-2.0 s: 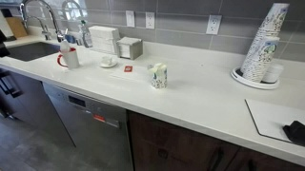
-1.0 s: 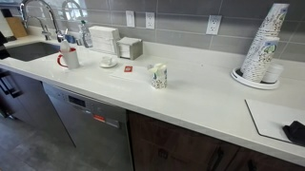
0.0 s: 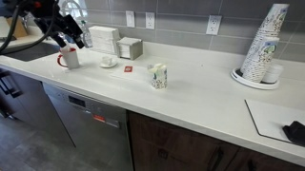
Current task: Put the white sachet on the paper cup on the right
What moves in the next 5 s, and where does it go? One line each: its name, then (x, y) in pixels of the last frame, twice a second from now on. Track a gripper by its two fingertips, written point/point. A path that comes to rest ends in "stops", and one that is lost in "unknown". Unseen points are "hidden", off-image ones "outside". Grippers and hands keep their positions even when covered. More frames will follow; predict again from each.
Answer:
gripper: (82, 47)/(65, 47) (109, 42)/(94, 44) (122, 38)/(109, 43) (123, 37)/(110, 43) (127, 37)/(114, 44) (140, 46)/(128, 53) (146, 54)/(135, 60) (152, 59)/(141, 65) (155, 61)/(144, 67) (157, 63)/(148, 68) (156, 66)/(149, 69)

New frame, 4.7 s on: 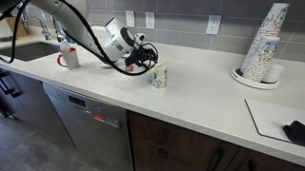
gripper: (157, 64)/(148, 68) (154, 68)/(151, 69) (153, 69)/(152, 69) (150, 71)/(150, 71) (145, 71)/(145, 71) (149, 65)/(145, 67) (152, 63)/(145, 66) (156, 66)/(148, 69) (157, 67)/(148, 69) (155, 69)/(149, 70) (152, 69)/(151, 69)

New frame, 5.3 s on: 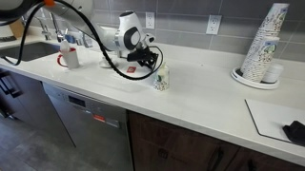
white sachet: (154, 70) (154, 64) (154, 57) (154, 51) (156, 48) (157, 49) (157, 52) (158, 55) (160, 59) (161, 61) (161, 63)
gripper: (152, 69)/(151, 69) (151, 66)/(150, 66) (153, 58)/(152, 58) (154, 49)/(154, 50) (157, 46)/(156, 46) (157, 46)/(157, 47) (157, 49)/(157, 50) (159, 53)/(158, 54) (161, 56)/(161, 57) (161, 59)/(160, 59) (162, 61)/(162, 62)

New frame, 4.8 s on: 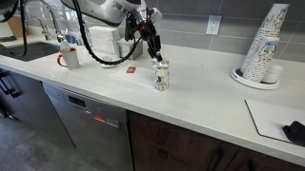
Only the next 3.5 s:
gripper: (161, 60)/(161, 61) (163, 62)/(163, 62) (164, 62)/(163, 62) (164, 60)/(161, 63) (164, 59)/(161, 62) (164, 55)/(159, 60) (159, 42)/(150, 49) (150, 30)/(139, 40)

